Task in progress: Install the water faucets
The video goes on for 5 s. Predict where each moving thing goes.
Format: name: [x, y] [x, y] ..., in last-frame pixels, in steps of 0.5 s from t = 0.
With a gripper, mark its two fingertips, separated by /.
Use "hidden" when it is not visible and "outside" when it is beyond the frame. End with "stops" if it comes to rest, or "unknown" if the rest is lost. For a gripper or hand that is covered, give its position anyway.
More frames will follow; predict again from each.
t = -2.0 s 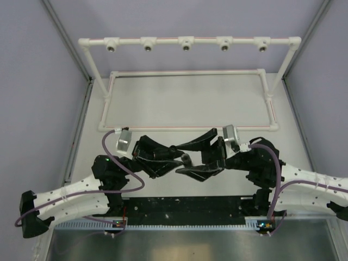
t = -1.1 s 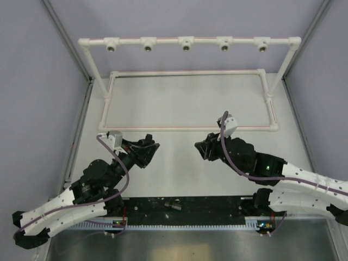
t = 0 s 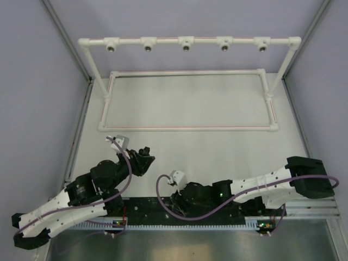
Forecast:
black faucet body: [143, 152] [143, 152] [144, 152] [148, 153] [154, 154] [157, 155] [160, 156] [167, 158] [175, 159] stops
small metal threaded fitting: [173, 206] [174, 205] [178, 200] [181, 192] [185, 183] [190, 177] stops
robot's left gripper: [149, 155]/[154, 157] [149, 155]/[153, 157] [148, 155]/[153, 157] [157, 158]/[162, 159] [163, 158]/[167, 160] [163, 159]/[168, 160] [163, 159]/[167, 161] [170, 160]/[174, 165] [177, 159]/[180, 165] stops
robot's right gripper: [173, 208]/[178, 200] [177, 210]/[180, 204] [182, 205]/[184, 201] [190, 184]/[192, 180] [190, 183]/[192, 179] [194, 181]/[196, 178] [191, 176]/[200, 166] [182, 146]/[190, 141] [177, 158]/[182, 153] [178, 160]/[183, 157] [176, 159]/[181, 155]

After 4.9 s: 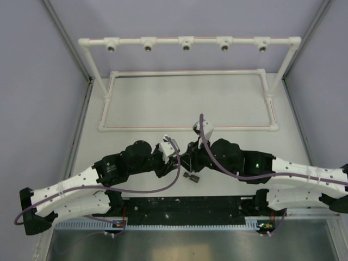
black faucet body: [177, 159] [176, 156] [174, 155] [172, 154] [170, 152] [171, 145] [173, 144] [175, 144] [186, 138] [192, 137] [190, 140]
robot's left gripper: [175, 160]/[178, 166] [170, 156]/[174, 162] [169, 154]/[173, 159] [173, 156]/[177, 161] [162, 148]/[167, 152] [164, 141]/[169, 145] [168, 141]/[173, 146] [168, 140]/[173, 145] [158, 138]/[175, 152] [152, 132]/[167, 136] [169, 134]/[182, 138]
robot's right gripper: [177, 159]/[181, 155] [176, 156]/[178, 155] [179, 153]/[180, 153] [182, 152]/[183, 152] [183, 149]/[193, 147] [179, 144]/[186, 147] [176, 141]/[181, 144] [177, 144]/[178, 145] [190, 138]/[192, 138] [200, 137]/[202, 135] [192, 147]/[193, 145]

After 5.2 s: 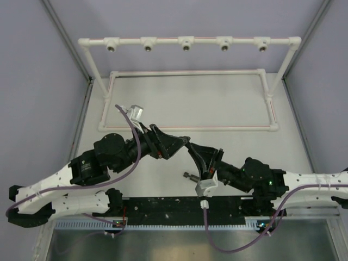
black faucet body: [186, 142] [186, 142] [187, 144] [189, 146] [191, 146] [173, 137] [165, 131] [167, 132] [169, 133] [172, 139] [176, 146]
robot's left gripper: [172, 137]/[185, 139] [177, 138]/[186, 136] [187, 147]/[193, 145] [187, 150]/[191, 147] [190, 150]/[192, 148] [172, 136]/[173, 135] [166, 128]/[166, 129] [169, 130]/[169, 132] [170, 131]/[170, 133] [170, 143]/[171, 148] [172, 150]/[172, 158]
robot's right gripper: [189, 148]/[190, 146] [189, 149]/[190, 147] [190, 151]/[190, 149] [189, 156]/[189, 155] [190, 160]/[190, 158] [189, 162]/[199, 145] [188, 132]/[192, 130] [174, 140]/[176, 140] [174, 140]/[175, 140] [185, 143]/[186, 141] [185, 144]/[186, 142]

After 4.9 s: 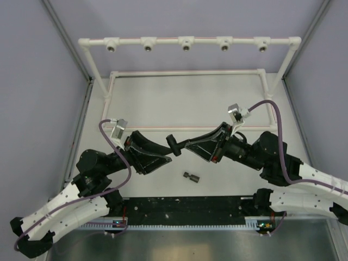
black faucet body: [176, 145] [176, 148] [174, 153] [171, 148] [169, 143] [162, 135] [161, 134] stops
robot's left gripper: [172, 150]/[172, 157] [172, 147]/[172, 153] [173, 142]/[173, 147] [174, 141]/[174, 144] [170, 136]/[170, 138] [162, 128]/[162, 129] [161, 128]/[161, 129] [161, 127]/[160, 128] [163, 130]/[162, 130] stops
robot's right gripper: [185, 144]/[186, 142] [184, 147]/[185, 144] [180, 148]/[181, 146] [177, 145]/[178, 143] [184, 148]/[186, 142] [169, 148]/[172, 143] [165, 143]/[168, 139] [164, 142]/[166, 138] [163, 143]/[165, 139] [162, 142]/[162, 141] [160, 143]/[161, 142]

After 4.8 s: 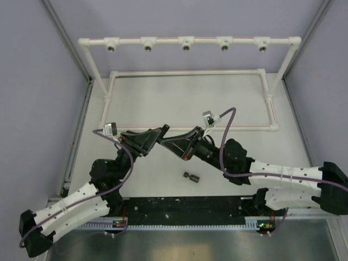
black faucet body: [160, 134] [157, 140] [156, 139] [155, 138] [155, 138] [155, 138] [155, 139] [154, 139] [152, 142] [147, 148] [148, 152]
robot's left gripper: [162, 128]/[161, 129] [166, 130]/[165, 131] [166, 128]/[165, 129] [164, 127]/[162, 127] [164, 127]/[161, 128] [164, 127]/[162, 128] [164, 127]/[162, 128] [164, 128]/[163, 128] [157, 128]/[156, 129] [154, 136]/[155, 136] [156, 142]/[158, 142]
robot's right gripper: [161, 141]/[162, 140] [159, 147]/[159, 146] [157, 147]/[157, 146] [156, 147]/[156, 146] [156, 147]/[156, 147] [157, 148]/[157, 148] [157, 149]/[158, 148] [158, 150]/[158, 149] [172, 152]/[175, 147] [192, 166]/[200, 163] [192, 181]/[197, 172]

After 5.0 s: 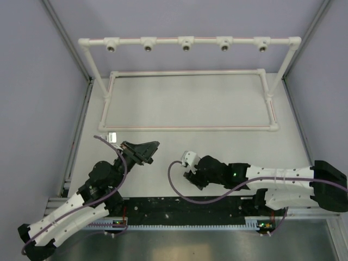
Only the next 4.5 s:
black faucet body: [148, 153] [146, 154] [149, 154] [146, 154] [139, 153] [138, 154] [139, 154] [138, 152] [137, 139] [139, 121]
small metal threaded fitting: [191, 177] [191, 177] [192, 176] [189, 172] [166, 172] [161, 172] [160, 173] [165, 174] [177, 161] [171, 139]
robot's left gripper: [156, 142]/[158, 142] [154, 142]/[155, 142] [159, 143]/[161, 143] [154, 142]/[156, 142] [146, 141]/[147, 141] [145, 142]/[147, 142] [145, 142]/[147, 142] [145, 141]/[146, 141] [133, 123]/[134, 122] [143, 107]/[141, 105]
robot's right gripper: [191, 181]/[195, 171] [190, 178]/[196, 168] [189, 176]/[194, 167] [189, 174]/[191, 171] [165, 173]/[167, 169] [158, 175]/[162, 167] [155, 176]/[158, 169] [157, 175]/[159, 170] [165, 143]/[169, 138] [166, 138]/[169, 132]

